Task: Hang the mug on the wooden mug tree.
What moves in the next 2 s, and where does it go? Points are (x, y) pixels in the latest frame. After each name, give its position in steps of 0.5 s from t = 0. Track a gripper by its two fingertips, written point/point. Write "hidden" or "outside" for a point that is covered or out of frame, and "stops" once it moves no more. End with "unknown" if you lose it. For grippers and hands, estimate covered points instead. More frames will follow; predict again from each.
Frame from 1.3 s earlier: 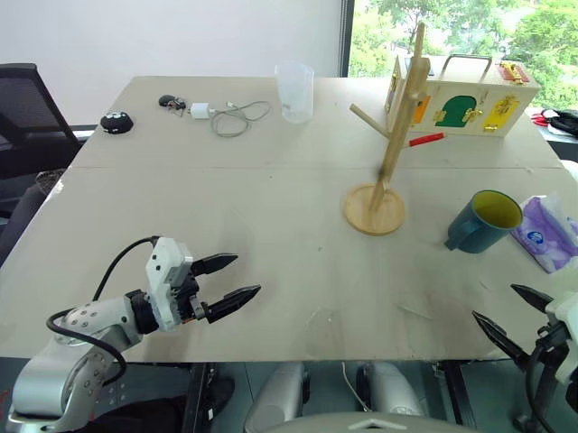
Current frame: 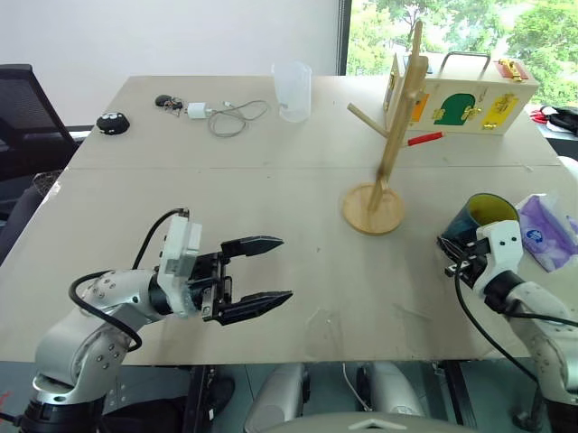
blue mug with green interior: (481, 224) (476, 145) (457, 118) (439, 147) (440, 190)
wooden mug tree: (390, 143) (390, 143) (391, 143) (398, 145) (421, 152)
left gripper: (284, 242)/(293, 293) (275, 216)/(289, 266) (258, 214)/(275, 264) (252, 215)/(270, 262) (259, 221)/(278, 262)
right gripper: (474, 219)/(437, 236) (461, 157)/(433, 180) (440, 137)/(418, 161) (431, 145)/(411, 171) (441, 163)/(420, 191)

